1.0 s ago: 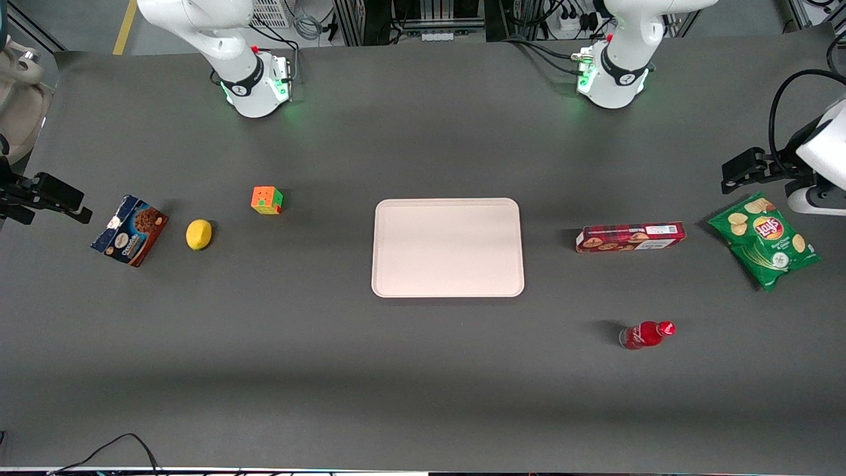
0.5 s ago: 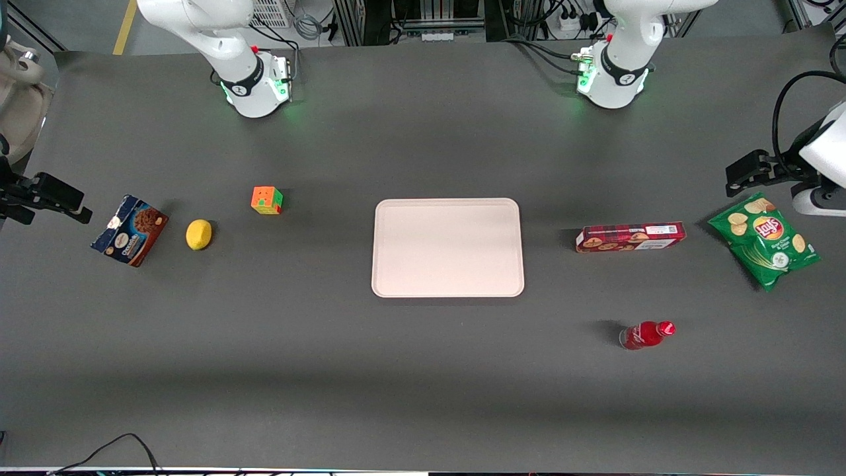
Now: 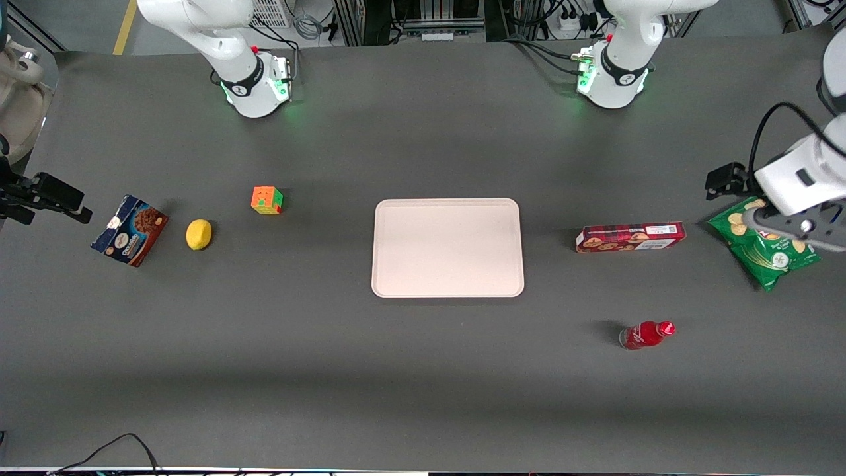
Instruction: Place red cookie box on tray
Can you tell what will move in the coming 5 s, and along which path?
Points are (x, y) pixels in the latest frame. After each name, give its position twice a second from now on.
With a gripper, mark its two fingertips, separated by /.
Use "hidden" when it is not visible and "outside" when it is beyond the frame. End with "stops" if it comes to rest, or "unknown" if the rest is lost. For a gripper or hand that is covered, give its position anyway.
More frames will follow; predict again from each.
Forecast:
red cookie box: (631, 238) (631, 238) (631, 238) (631, 238) (631, 239) (631, 239) (631, 241) (618, 241) (569, 236) (517, 223) (501, 227)
gripper: (710, 195)/(765, 210) (692, 224)/(725, 259) (657, 220)/(674, 255) (633, 215)/(646, 248) (623, 220)/(635, 252) (622, 229)/(629, 249) (623, 234)/(627, 245) (615, 230)/(622, 242) (567, 224)/(578, 233) (506, 217)/(519, 222) (490, 227)/(502, 230)

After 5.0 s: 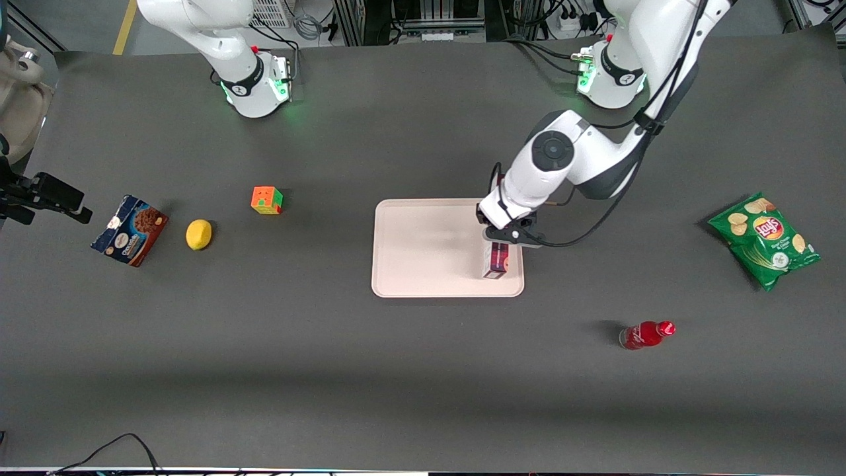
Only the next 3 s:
red cookie box: (500, 227) (496, 232) (500, 236) (501, 240) stops
gripper: (489, 227)/(502, 229) (486, 233)/(498, 234) (490, 239)/(501, 240) (491, 242)/(503, 242) (487, 246)/(515, 247) (486, 247)/(520, 248) (492, 243)/(530, 241)

